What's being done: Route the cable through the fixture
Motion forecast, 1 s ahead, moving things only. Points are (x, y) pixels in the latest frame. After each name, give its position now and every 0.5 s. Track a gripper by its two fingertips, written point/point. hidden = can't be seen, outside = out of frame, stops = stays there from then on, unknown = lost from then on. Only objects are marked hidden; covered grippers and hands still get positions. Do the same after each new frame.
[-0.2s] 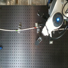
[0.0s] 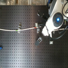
robot's right gripper: (48, 27)/(48, 26) (52, 30)/(52, 29) (55, 29)/(55, 28)

